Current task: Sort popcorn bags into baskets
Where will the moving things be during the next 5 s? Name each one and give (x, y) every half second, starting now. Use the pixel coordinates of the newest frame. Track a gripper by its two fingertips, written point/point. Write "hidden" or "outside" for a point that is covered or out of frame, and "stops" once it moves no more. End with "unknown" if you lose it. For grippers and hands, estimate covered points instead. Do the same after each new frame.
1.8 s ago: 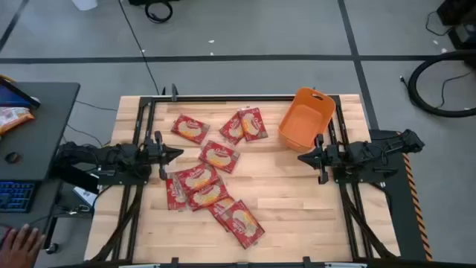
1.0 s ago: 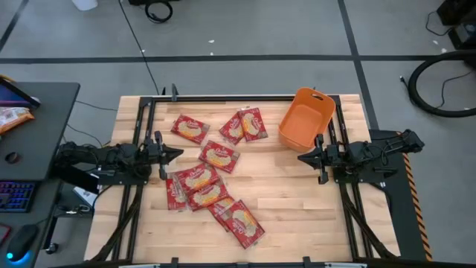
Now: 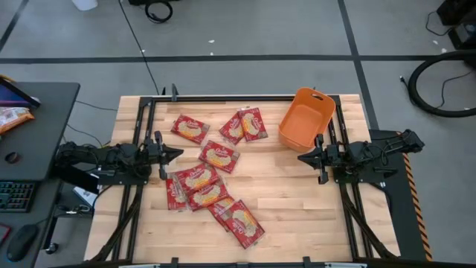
robot's left gripper: (184, 150)/(184, 151) (183, 148)/(183, 149) (180, 143)/(180, 143) (170, 126)/(170, 126) (167, 116)/(166, 116) (185, 133)/(184, 133) (184, 127)/(185, 128) (189, 121)/(191, 122) (196, 125)/(198, 126) (193, 114)/(195, 116) (195, 120)/(195, 123)
robot's right gripper: (297, 158)/(297, 157) (297, 158)/(297, 157) (298, 148)/(298, 147) (316, 126)/(316, 125) (297, 121)/(297, 121) (256, 112)/(257, 112) (244, 98)/(244, 97) (236, 107)/(236, 107) (239, 114)/(241, 111) (235, 123)/(238, 116) (229, 145)/(229, 137)

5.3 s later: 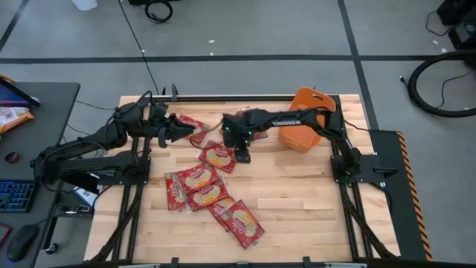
red popcorn bag: (219, 156) (219, 156) (219, 156) (219, 155) (228, 151) (253, 131) (279, 110) (300, 117) (306, 124) (300, 129) (299, 129)
robot's left gripper: (196, 128)/(195, 131) (196, 129)/(195, 132) (196, 132)/(196, 135) (196, 132)/(196, 135) (196, 128)/(196, 131) (195, 123)/(196, 127) (192, 120)/(195, 124) (191, 117)/(194, 120) (191, 117)/(194, 121) (194, 120)/(196, 124) (199, 122)/(201, 126)
robot's right gripper: (236, 158)/(235, 150) (230, 154)/(231, 146) (232, 159)/(233, 150) (233, 155)/(233, 154) (237, 147)/(237, 147) (259, 121)/(259, 120) (292, 103)/(292, 103) (316, 121)/(316, 121) (315, 127)/(316, 127) (300, 124)/(305, 124) (270, 111)/(275, 108)

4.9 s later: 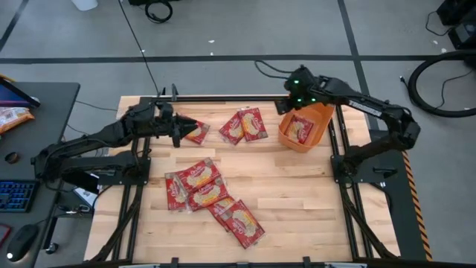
robot's right gripper: (277, 108)/(282, 106) (250, 127)/(253, 120) (240, 135)/(246, 123) (245, 140)/(249, 129) (249, 137)/(250, 135) (253, 127)/(253, 127) (253, 119)/(254, 117) (251, 119)/(255, 114) (257, 123)/(262, 118) (258, 124)/(262, 118) (258, 124)/(259, 123)

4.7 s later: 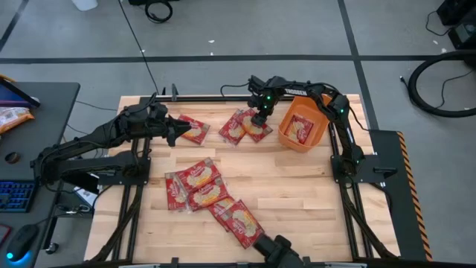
red popcorn bag: (254, 125) (257, 123) (260, 121) (262, 114) (275, 102) (293, 113) (301, 121) (301, 124) (302, 127) stops
robot's left gripper: (190, 123)/(192, 126) (190, 124)/(192, 127) (190, 124)/(192, 127) (190, 124)/(192, 127) (189, 121)/(192, 124) (188, 119)/(191, 122) (187, 118)/(190, 121) (189, 121)/(192, 125) (197, 127)/(200, 130) (200, 131)/(203, 134) (206, 133)/(205, 135)
robot's right gripper: (257, 125)/(260, 121) (259, 123)/(259, 122) (264, 116)/(265, 116) (267, 110)/(267, 109) (280, 99)/(280, 98) (304, 108)/(305, 108) (309, 124)/(311, 124) (304, 124)/(309, 123) (276, 110)/(279, 107) (247, 125)/(249, 119) (239, 138)/(238, 128)

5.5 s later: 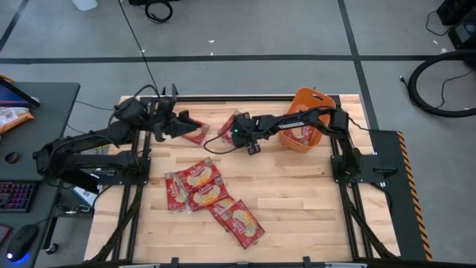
red popcorn bag: (235, 127) (234, 127) (234, 127) (234, 127) (239, 126) (244, 123) (253, 112) (276, 103) (297, 125) stops
robot's right gripper: (244, 139)/(241, 131) (239, 139)/(237, 132) (238, 140)/(236, 133) (236, 140)/(236, 139) (243, 133)/(243, 133) (246, 126)/(246, 125) (255, 111)/(255, 111) (281, 95)/(281, 95) (304, 94)/(304, 94) (299, 128)/(301, 126) (304, 131)/(306, 128)

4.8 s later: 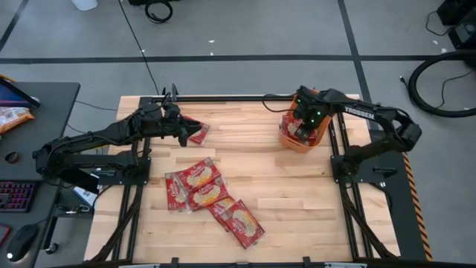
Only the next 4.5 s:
red popcorn bag: (299, 130) (300, 130) (300, 130) (300, 130) (300, 128) (301, 128) (302, 128) (303, 128) (312, 135) (312, 135)
red popcorn bag: (302, 129) (302, 128) (303, 128) (303, 128) (303, 126) (304, 126) (305, 126) (306, 126) (313, 132) (313, 132)
red popcorn bag: (299, 129) (303, 124) (305, 121) (306, 121) (307, 119) (308, 119) (309, 119) (310, 119) (315, 123) (315, 124)
orange plastic basket: (306, 120) (307, 119) (307, 119) (307, 119) (308, 117) (309, 117) (309, 117) (310, 117) (318, 124) (318, 124)
robot's right gripper: (301, 134)/(304, 131) (306, 126)/(308, 122) (304, 108)/(305, 106) (300, 127)/(303, 120) (303, 121)/(306, 115) (305, 117)/(307, 114) (305, 117)/(306, 117) (309, 111)/(309, 111) (313, 125)/(313, 125) (305, 121)/(308, 121)

